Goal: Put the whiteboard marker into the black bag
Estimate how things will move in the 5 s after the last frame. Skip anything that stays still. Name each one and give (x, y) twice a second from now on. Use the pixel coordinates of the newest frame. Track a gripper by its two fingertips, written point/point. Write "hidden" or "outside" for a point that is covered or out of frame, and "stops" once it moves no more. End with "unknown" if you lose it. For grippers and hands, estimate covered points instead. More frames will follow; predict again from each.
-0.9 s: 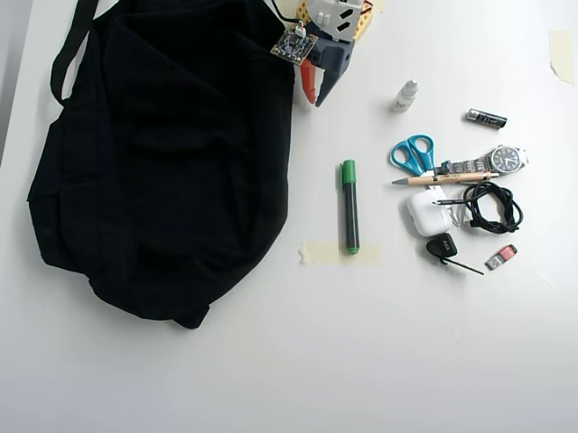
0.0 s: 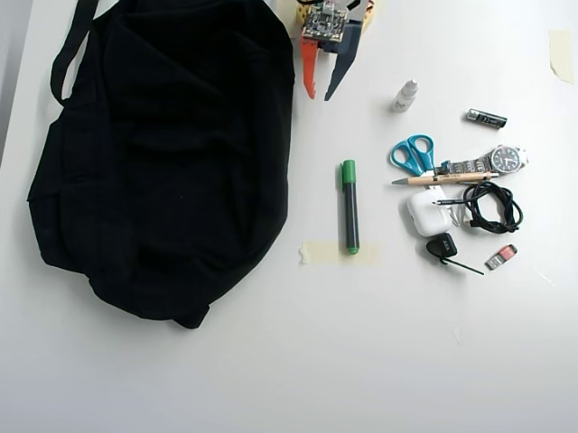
green-capped whiteboard marker: (350, 207) (350, 207) (350, 207) (350, 207) (350, 207) (350, 207) (355, 202) (362, 195) (331, 199) (223, 172) (180, 162)
gripper: (323, 102)/(317, 101) (326, 131)/(318, 133) (328, 172)/(303, 181) (358, 189)/(331, 199) (391, 175)/(364, 187) (376, 180)/(350, 190) (365, 190)/(339, 198) (361, 179)/(360, 180) (335, 191)/(333, 191) (244, 173)/(243, 173) (232, 75)/(229, 73)

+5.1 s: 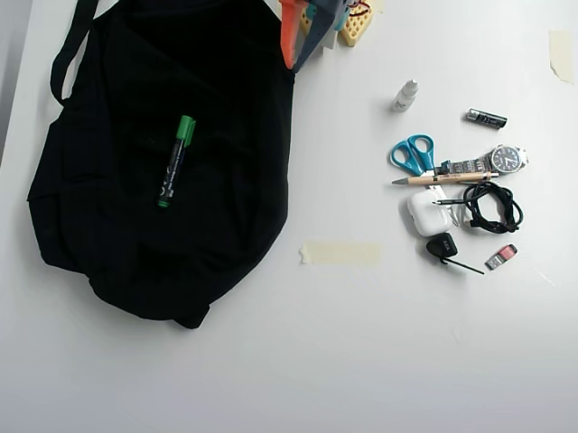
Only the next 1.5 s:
gripper: (285, 68)/(285, 68) (331, 107)/(331, 107) (337, 106)/(336, 106) (336, 106)/(336, 106)

